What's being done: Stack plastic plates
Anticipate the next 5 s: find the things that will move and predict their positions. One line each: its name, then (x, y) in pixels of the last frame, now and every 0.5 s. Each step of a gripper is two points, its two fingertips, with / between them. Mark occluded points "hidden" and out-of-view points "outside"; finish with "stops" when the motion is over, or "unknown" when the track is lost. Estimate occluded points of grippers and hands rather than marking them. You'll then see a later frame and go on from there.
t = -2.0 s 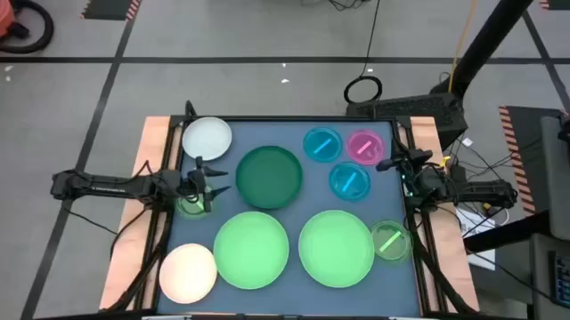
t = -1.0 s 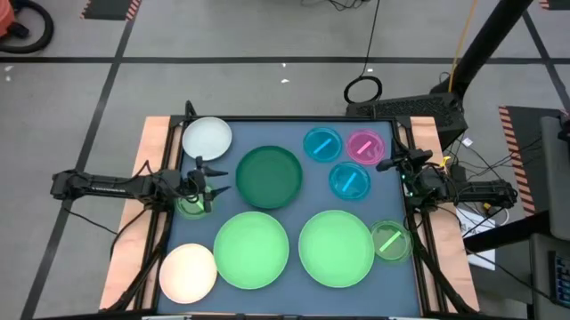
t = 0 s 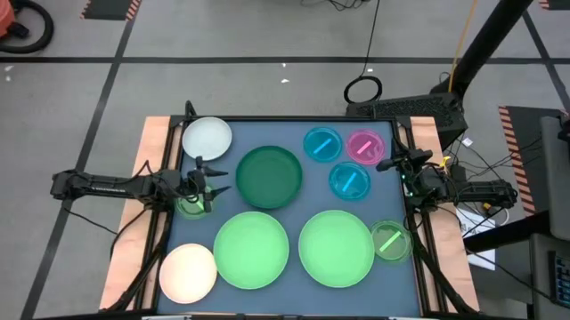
robot's left gripper: (229, 175)/(231, 188) (229, 174)/(232, 187) (227, 166)/(229, 177) (223, 159)/(224, 168) (223, 160)/(223, 170) (244, 162)/(250, 171) (246, 159)/(255, 168) (247, 149)/(251, 160) (254, 163)/(257, 174) (237, 207)/(238, 218) (234, 211)/(237, 222)
robot's right gripper: (392, 141)/(394, 140) (392, 141)/(394, 140) (383, 143)/(384, 143) (368, 151)/(369, 149) (353, 147)/(354, 145) stops

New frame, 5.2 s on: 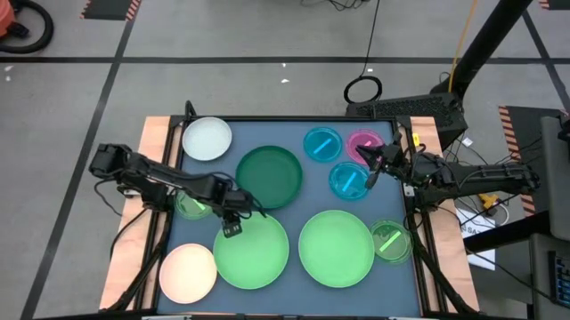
light green plate: (251, 250) (251, 250) (250, 253) (247, 249) (267, 212) (273, 190) (269, 180) stops
robot's left gripper: (233, 212)/(236, 223) (233, 216)/(235, 225) (234, 223)/(235, 223) (237, 218)/(237, 218) (259, 188)/(259, 188) (251, 142)/(252, 143) (249, 142)/(251, 144) (212, 220)/(212, 224) (200, 259)/(199, 262) (201, 260)/(200, 264) (211, 249)/(210, 253)

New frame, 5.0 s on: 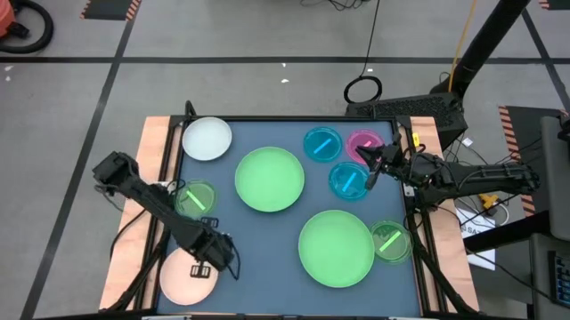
robot's left gripper: (211, 249)/(210, 253) (282, 211)/(282, 214) (307, 213)/(307, 216) (321, 207)/(322, 211) (324, 209)/(324, 212) (323, 208)/(324, 215) (326, 204)/(328, 216) (325, 206)/(327, 217) (325, 207)/(327, 218) (323, 208)/(325, 218) (324, 211)/(324, 214)
robot's right gripper: (357, 148)/(358, 147) (357, 147)/(358, 146) (354, 165)/(354, 163) (360, 182)/(360, 180) stops

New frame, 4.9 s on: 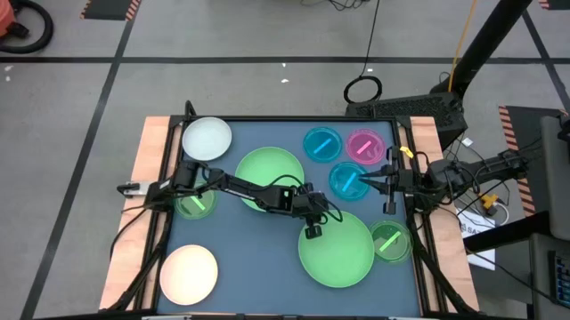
light green plate: (336, 249) (330, 251) (330, 241) (303, 200) (282, 177) (270, 169) (270, 178) stops
robot's left gripper: (324, 211)/(324, 215) (324, 212)/(324, 212) (324, 198)/(324, 198) (292, 161)/(292, 162) (271, 140)/(272, 140) (257, 134)/(258, 136) (258, 136)/(259, 138) (257, 136)/(258, 138) (243, 144)/(243, 145) (232, 139)/(233, 140) (225, 133)/(226, 135)

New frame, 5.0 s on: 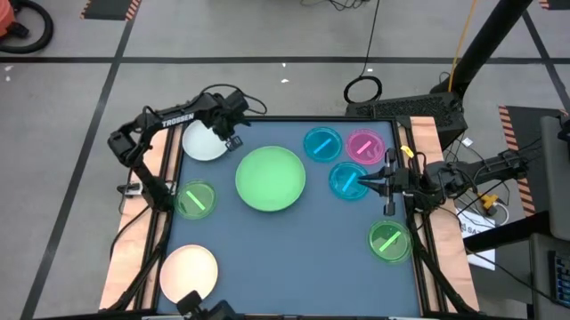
robot's left gripper: (225, 133)/(226, 135) (222, 132)/(224, 135) (218, 132)/(223, 139) (218, 143)/(224, 151) (220, 145)/(226, 151) (221, 143)/(227, 150) (225, 147)/(226, 149) (228, 150)/(228, 150) (226, 149)/(227, 150) (225, 153)/(230, 158) (220, 155)/(225, 160)

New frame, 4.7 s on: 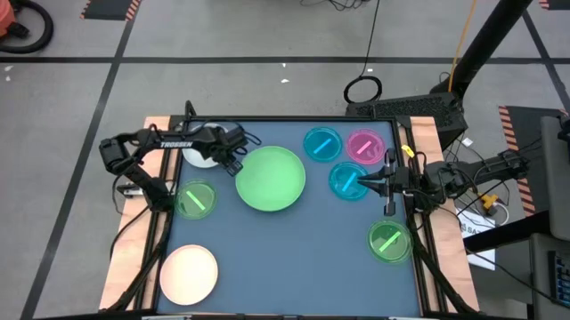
small white plate: (206, 145) (207, 142) (205, 133) (253, 140) (275, 177) (273, 176) (270, 175) stops
robot's left gripper: (222, 155)/(227, 160) (220, 154)/(224, 158) (222, 152)/(222, 152) (256, 164)/(256, 165) (273, 200)/(273, 201) (272, 195)/(272, 196) (267, 192)/(269, 198) (247, 211)/(249, 219) (231, 252)/(236, 259) (212, 271)/(219, 275) (214, 274)/(220, 278)
robot's right gripper: (358, 181)/(358, 179) (358, 181)/(358, 179) (358, 181)/(358, 179) (358, 181)/(358, 179) (358, 181)/(358, 179) (358, 182)/(358, 179) (358, 182)/(358, 180) (358, 182)/(358, 180) (362, 176)/(362, 173) (363, 167)/(364, 164) (362, 165)/(362, 162)

